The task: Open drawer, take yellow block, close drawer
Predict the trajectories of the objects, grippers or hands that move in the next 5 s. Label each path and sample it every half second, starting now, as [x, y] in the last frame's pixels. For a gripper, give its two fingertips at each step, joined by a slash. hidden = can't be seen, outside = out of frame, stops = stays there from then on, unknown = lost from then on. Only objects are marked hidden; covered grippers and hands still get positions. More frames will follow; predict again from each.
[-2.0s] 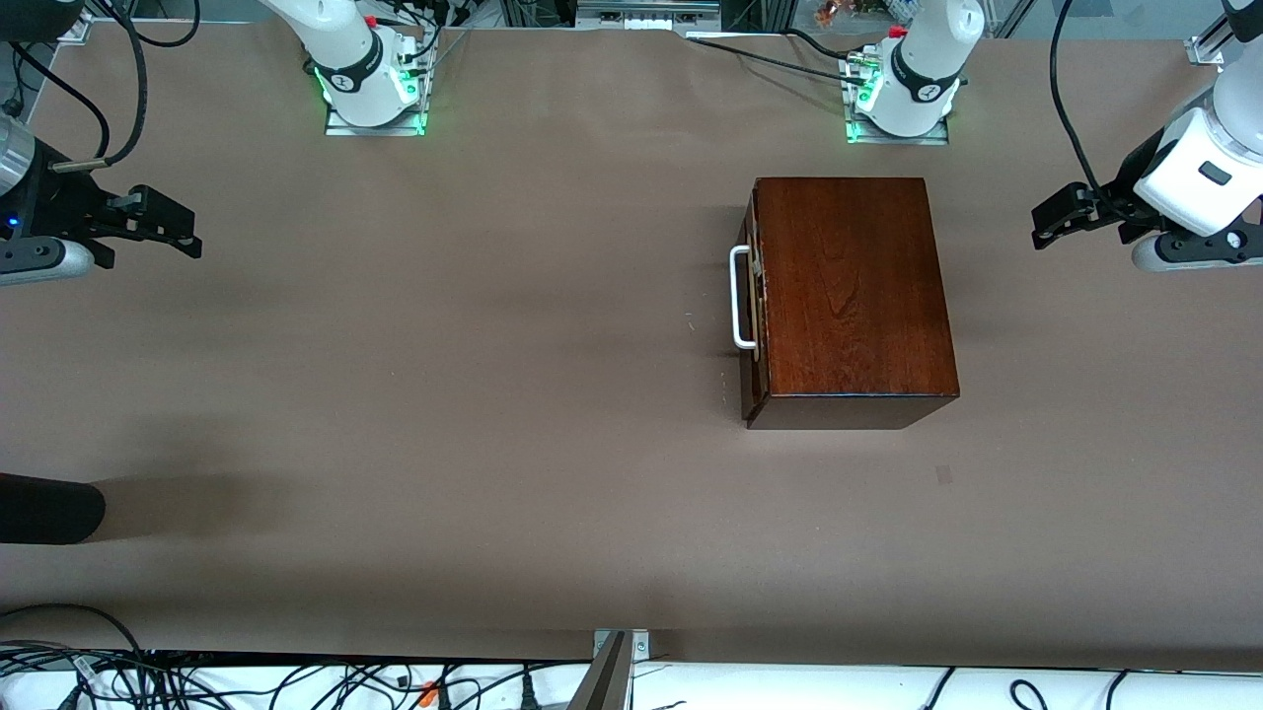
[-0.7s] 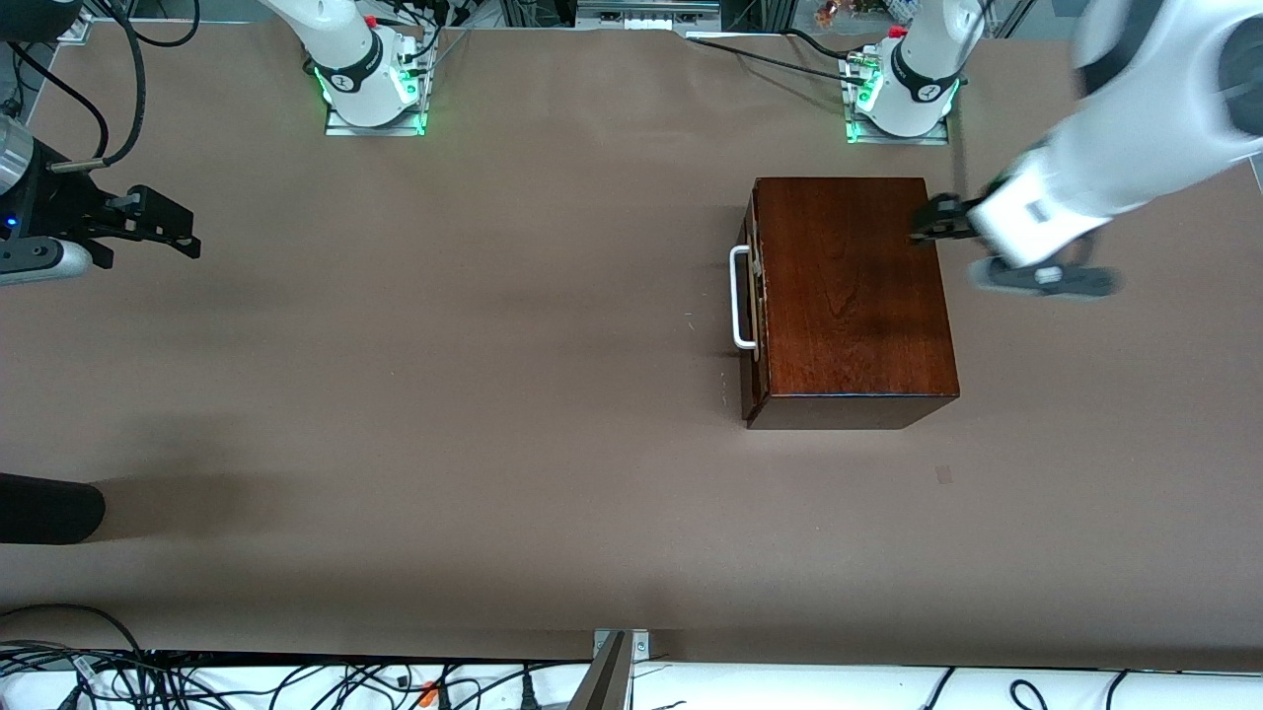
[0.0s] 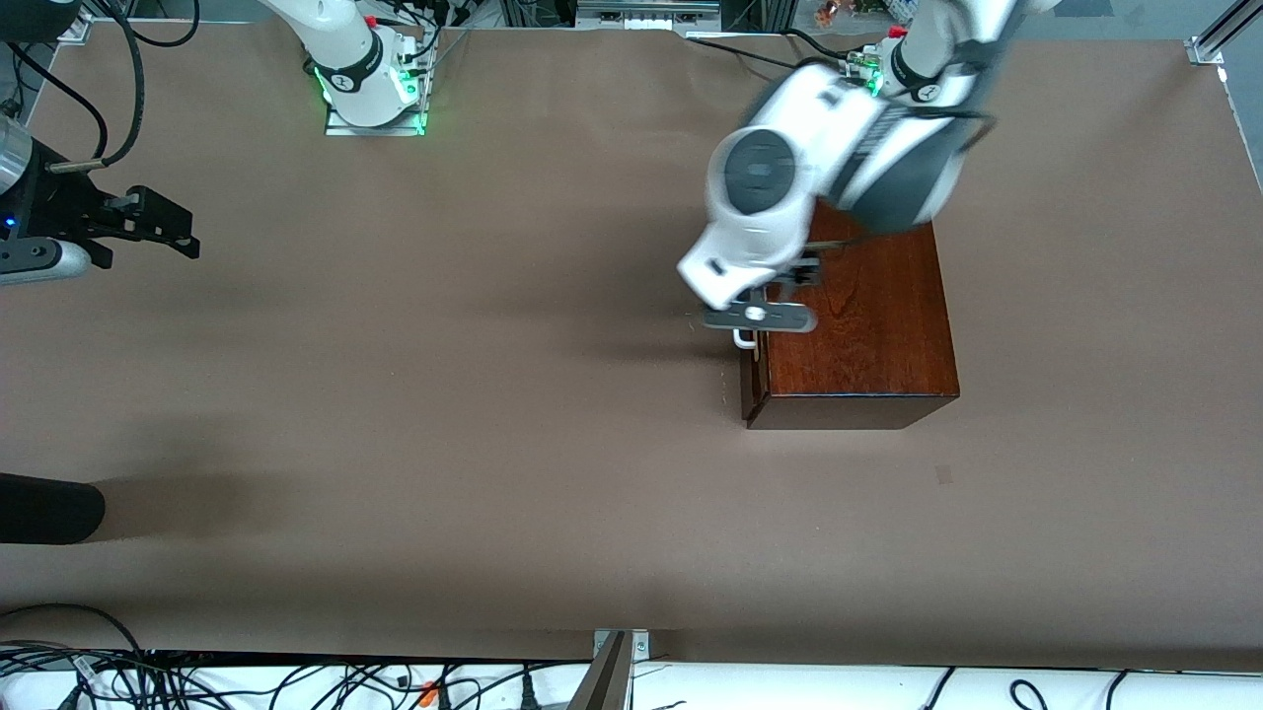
wooden drawer with white handle: [833, 300] [833, 300] [833, 300] [833, 300] [833, 300] [830, 300] [816, 300] [801, 300] [795, 300] [781, 300] [774, 300]
yellow block: hidden hidden hidden hidden hidden hidden [762, 276] [751, 276] [746, 276] [734, 276] [727, 276]
robot's left gripper: [724, 282]/[788, 284] [695, 303]/[752, 303] [695, 306]/[750, 304] [698, 308]/[752, 306] [694, 312]/[747, 310] [684, 313]/[737, 309] [669, 312]/[723, 307] [648, 306]/[702, 301] [642, 305]/[697, 301] [630, 305]/[685, 300] [622, 302]/[677, 298]

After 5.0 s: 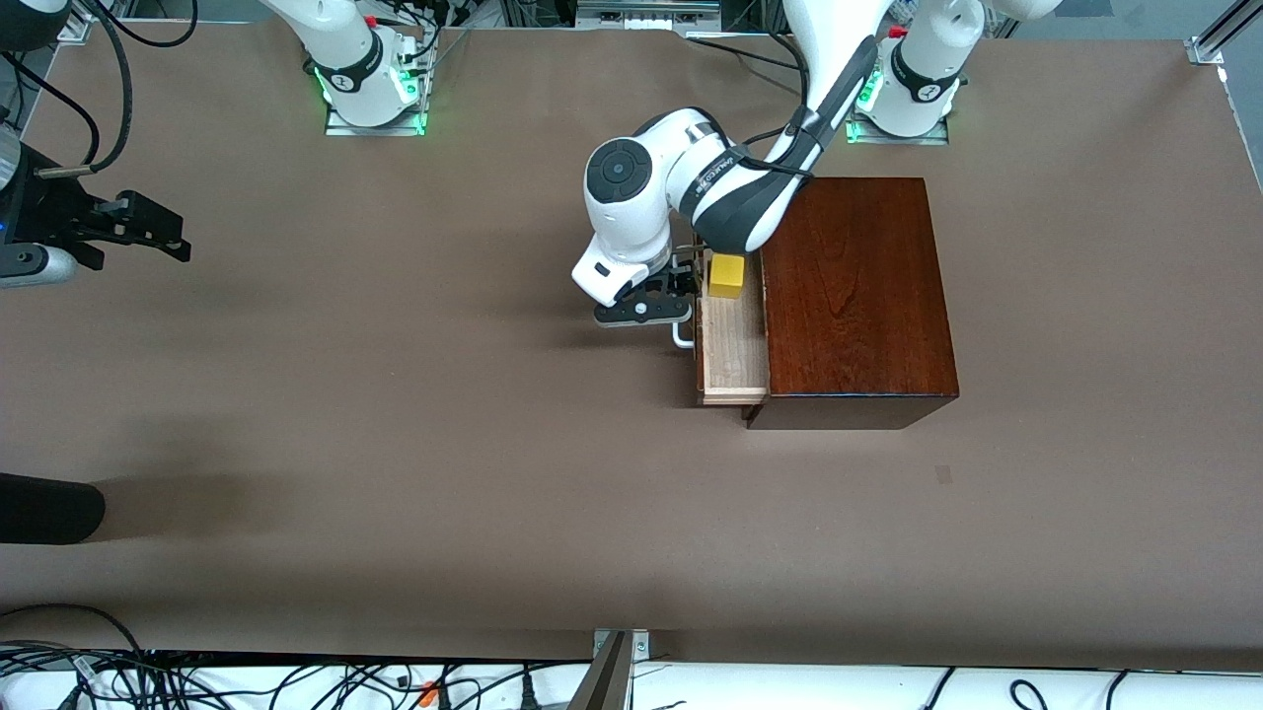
robot's left gripper: [621, 302]/[676, 298] [631, 277]/[691, 270] [766, 269]/[841, 266] [937, 265]/[1021, 269] [1032, 257]/[1109, 263] [1036, 244]/[1114, 243] stops
robot's right gripper: [105, 261]/[184, 255] [106, 261]/[185, 255] [146, 273]/[218, 260] [232, 267]/[301, 242] [423, 256]/[485, 214] [587, 272]/[630, 221] [697, 259]/[718, 211] [707, 279]/[715, 230] [714, 291]/[719, 244] [720, 291]/[724, 245] [722, 297]/[725, 258]

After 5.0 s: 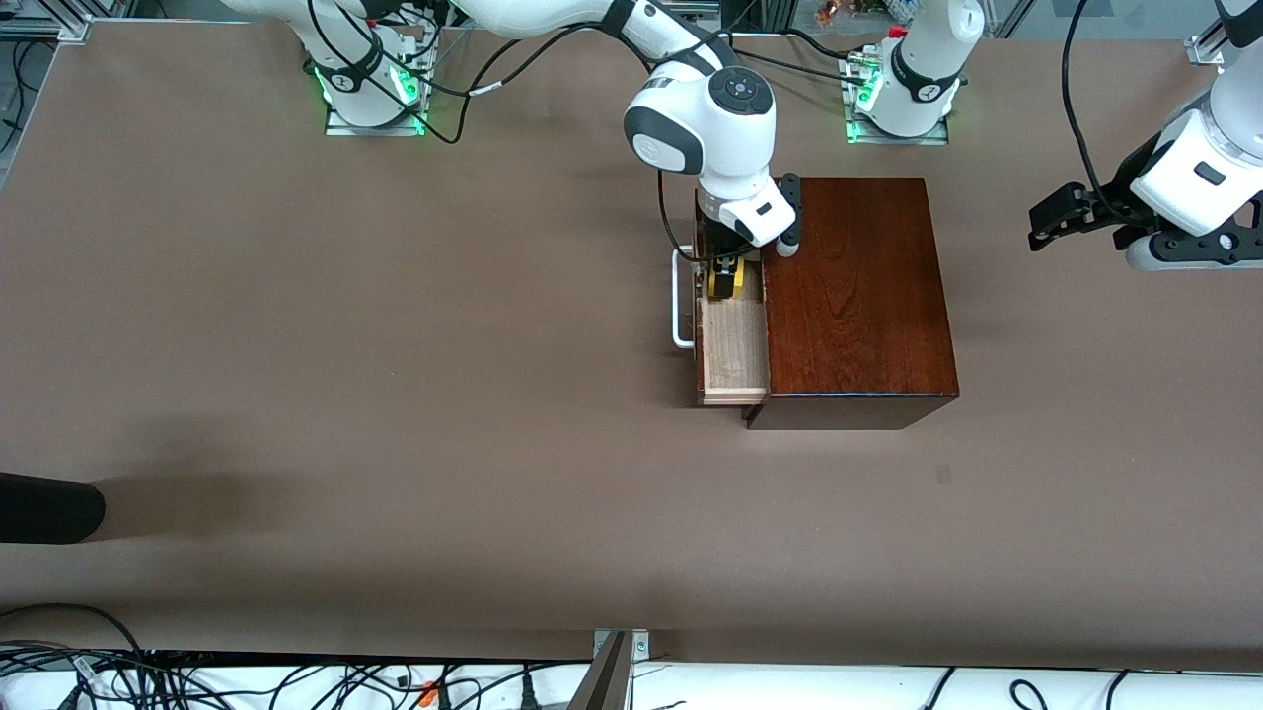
wooden drawer with white handle: [774, 300] [774, 300] [774, 300] [774, 300] [774, 300] [774, 300] [774, 300] [777, 300] [789, 300] [802, 300] [825, 300]
yellow block: [726, 276] [726, 273] hidden hidden [431, 346] [325, 373] [330, 383] [336, 391] [346, 391] [357, 391] [361, 391]
robot's left gripper: [1035, 243]/[1113, 241] [1034, 243]/[1113, 241] [1033, 242]/[1111, 241] [1031, 241]/[1110, 240] [971, 231]/[1043, 237] [821, 249]/[885, 277] [670, 263]/[701, 316] [642, 262]/[641, 275] [666, 289]/[666, 290] [686, 288]/[686, 288] [717, 289]/[717, 290]
robot's right gripper: [722, 297]/[725, 257] [722, 290]/[724, 263] [704, 267]/[712, 238] [567, 308]/[588, 273] [376, 363]/[409, 332] [276, 388]/[314, 363] [288, 404]/[320, 388] [323, 392]/[354, 383] [345, 393]/[374, 389] [328, 405]/[381, 397] [292, 388]/[352, 375]

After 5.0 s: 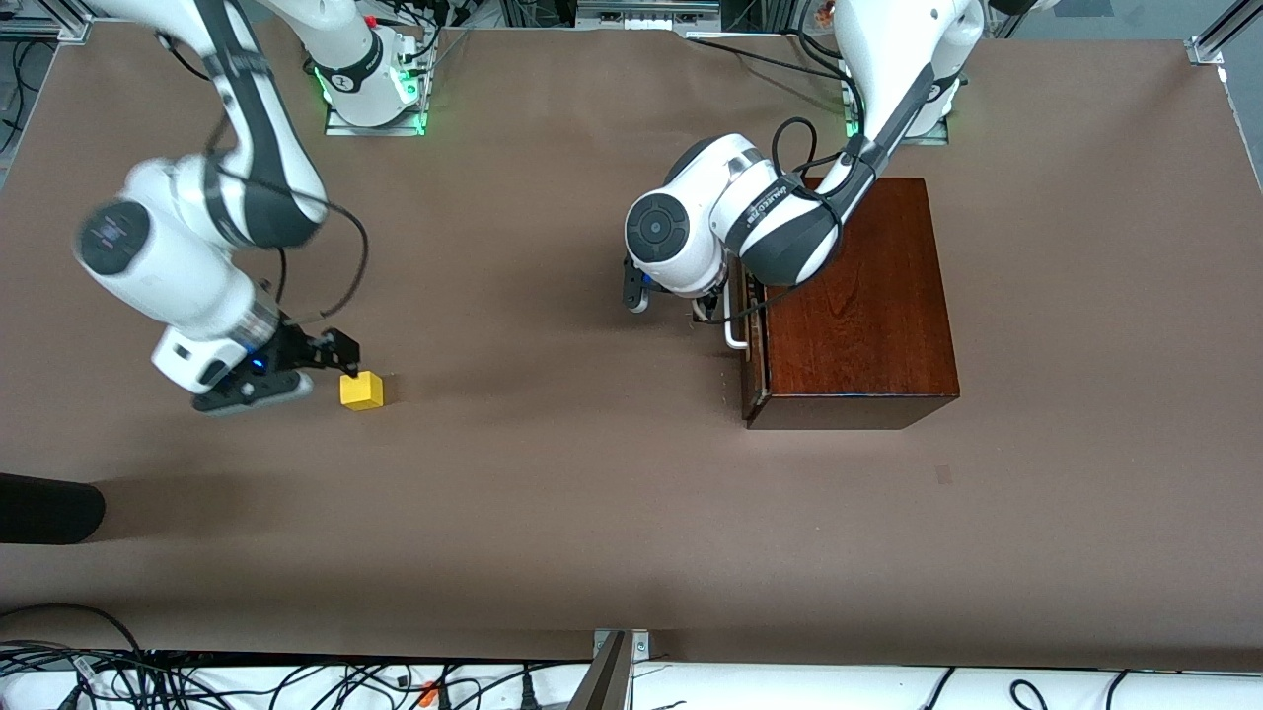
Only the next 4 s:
robot's left gripper: [718, 289]/[718, 290] [723, 292]/[723, 292] [720, 286]/[720, 306] [765, 256]/[798, 313] [963, 325]/[1037, 368] [1018, 316]/[1103, 326] [1079, 279]/[1166, 282] [1068, 243]/[1152, 249] [1064, 242]/[1146, 247]
robot's right gripper: [288, 385]/[348, 371] [213, 313]/[283, 297] [177, 309]/[252, 294] [157, 309]/[234, 295] stops

